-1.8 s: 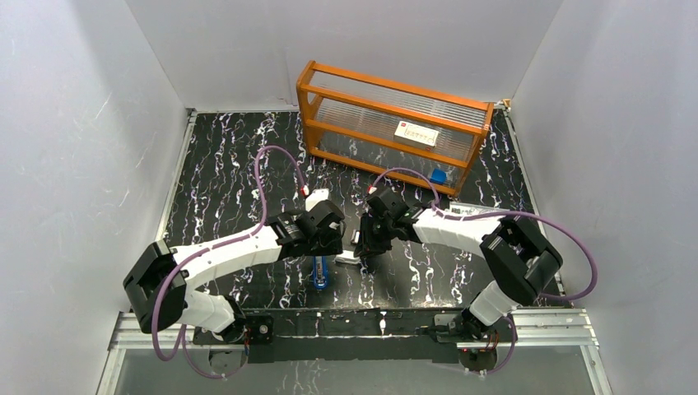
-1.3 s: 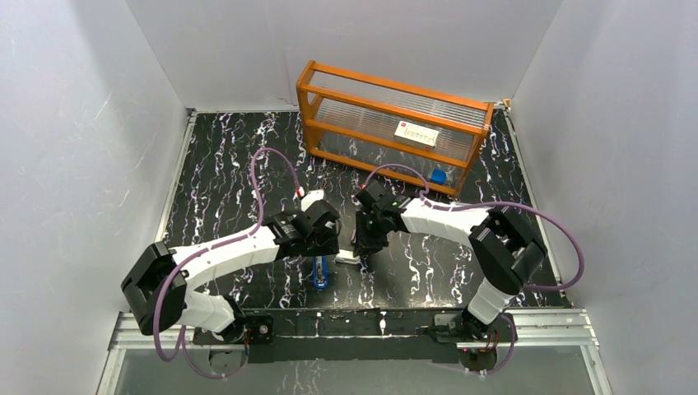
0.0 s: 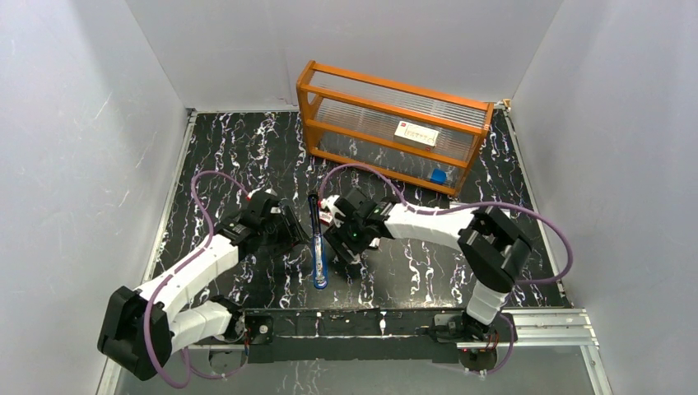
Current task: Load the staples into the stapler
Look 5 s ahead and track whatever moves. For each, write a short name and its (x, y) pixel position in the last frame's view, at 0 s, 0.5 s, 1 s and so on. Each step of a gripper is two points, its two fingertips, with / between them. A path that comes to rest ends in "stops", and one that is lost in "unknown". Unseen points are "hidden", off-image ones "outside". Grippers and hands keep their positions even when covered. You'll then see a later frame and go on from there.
small white staple remover: (348, 258) (349, 258) hidden (398, 260) (402, 256) stops
robot's left gripper: (293, 248)/(309, 239) (294, 248)/(309, 238) (298, 246)/(312, 236) (299, 249)/(313, 239) (299, 248)/(315, 237) (295, 253)/(312, 242) (294, 262)/(310, 251) (295, 267)/(310, 255) (298, 266)/(312, 255) (308, 265)/(316, 257) (320, 259)/(324, 254)
robot's right gripper: (340, 261)/(354, 247) (342, 261)/(348, 254) (364, 267)/(369, 261) (389, 261)/(397, 257) (393, 256)/(411, 251) (355, 211)/(375, 205) (303, 196)/(326, 191) (311, 197)/(320, 195) (306, 197)/(315, 193) stops

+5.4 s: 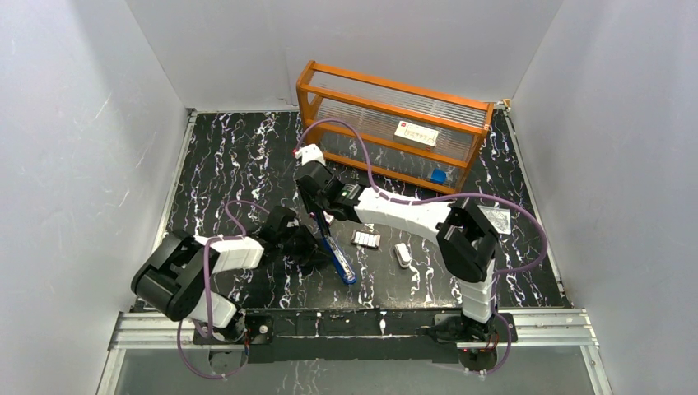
blue stapler: (332, 244) (338, 250) (342, 254) stops
robot's left gripper: (328, 258)/(330, 256) (332, 257)/(333, 255) (334, 257)/(335, 255) (333, 257)/(335, 255) (333, 258)/(335, 256) (333, 258)/(335, 256) (333, 256)/(336, 253) (327, 256)/(330, 254) (317, 258)/(320, 256) stops
robot's right gripper: (307, 201)/(316, 197) (317, 204)/(325, 201) (324, 215)/(333, 212) (336, 239)/(345, 235) (344, 257)/(352, 254) (344, 261)/(353, 258) (339, 264)/(355, 257) (349, 270)/(358, 266) (349, 272)/(358, 268) stops

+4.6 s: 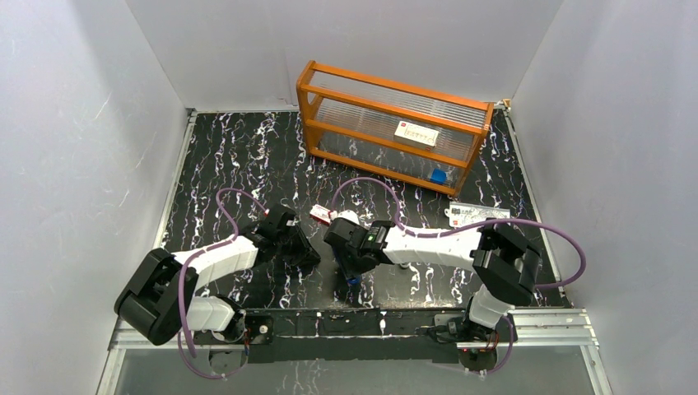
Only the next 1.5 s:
robot's left gripper: (314, 258)/(317, 256) (312, 258)/(316, 256) (305, 259)/(309, 256) (279, 220)/(306, 210)
robot's right gripper: (348, 275)/(356, 271) (347, 275)/(356, 271) (337, 260)/(356, 252) (367, 236)/(392, 228)

